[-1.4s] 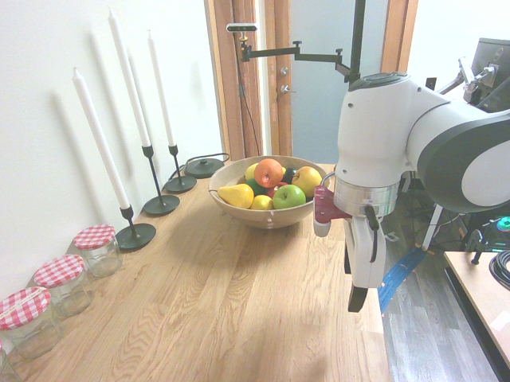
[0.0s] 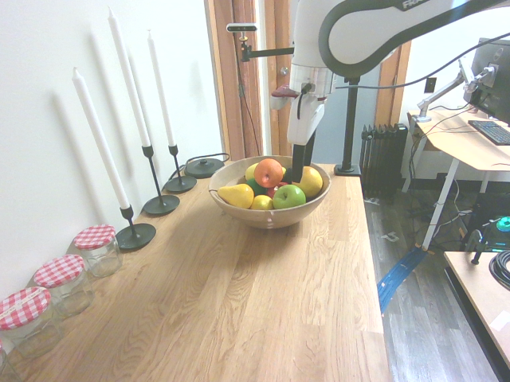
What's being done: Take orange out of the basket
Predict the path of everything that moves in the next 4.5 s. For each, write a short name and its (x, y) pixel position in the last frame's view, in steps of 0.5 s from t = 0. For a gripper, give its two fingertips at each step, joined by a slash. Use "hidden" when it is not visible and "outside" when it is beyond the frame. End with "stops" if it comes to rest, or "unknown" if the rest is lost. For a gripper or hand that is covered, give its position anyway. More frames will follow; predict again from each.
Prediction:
orange: (269, 173) (269, 173) (269, 173) (270, 171) (262, 178) (248, 192) (234, 206) (240, 237) (244, 257) (244, 263)
gripper: (305, 164)/(297, 179) (286, 150)/(276, 161) (280, 165)/(269, 176) (278, 172)/(268, 183) (273, 179)/(265, 188) (247, 147)/(239, 155) (230, 202)/(224, 221) (245, 244)/(240, 266) (248, 261)/(243, 284) (248, 266)/(243, 289)

